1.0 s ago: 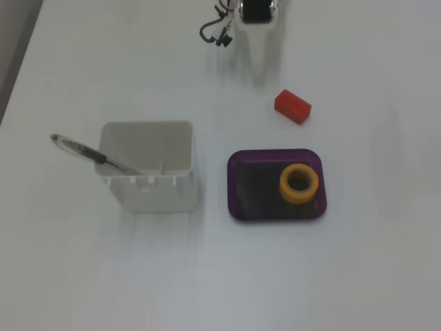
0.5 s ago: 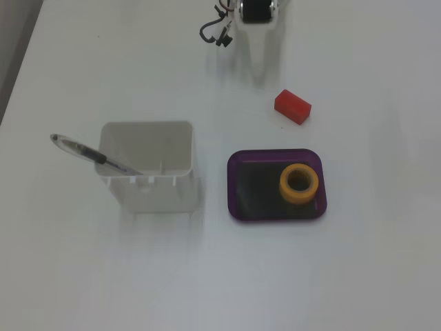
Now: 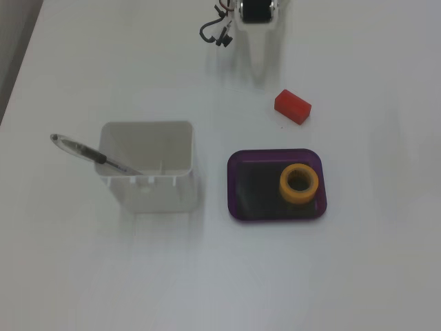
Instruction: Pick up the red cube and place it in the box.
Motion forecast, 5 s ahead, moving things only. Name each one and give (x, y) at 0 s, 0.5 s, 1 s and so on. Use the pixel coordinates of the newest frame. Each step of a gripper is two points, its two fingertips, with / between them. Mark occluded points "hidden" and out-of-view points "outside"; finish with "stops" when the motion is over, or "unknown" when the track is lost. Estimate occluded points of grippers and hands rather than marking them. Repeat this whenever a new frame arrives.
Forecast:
gripper: (255, 68)/(255, 69) (255, 68)/(255, 69) (255, 68)/(255, 69) (256, 73)/(256, 73) (244, 63)/(244, 63) (285, 73)/(281, 79) (282, 82)/(272, 98) (307, 84)/(300, 100) (308, 95)/(302, 110) (292, 105)/(286, 119) (294, 114)/(292, 119)

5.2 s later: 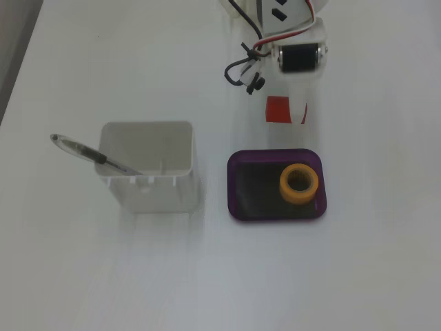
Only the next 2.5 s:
red cube: (286, 110) (270, 147) (267, 162) (257, 166) (258, 183) (258, 183)
gripper: (298, 113)/(298, 117) (286, 152)/(287, 154) (273, 163)/(274, 166) (266, 164)/(266, 167) (268, 154)/(270, 161) (272, 60)/(274, 56)

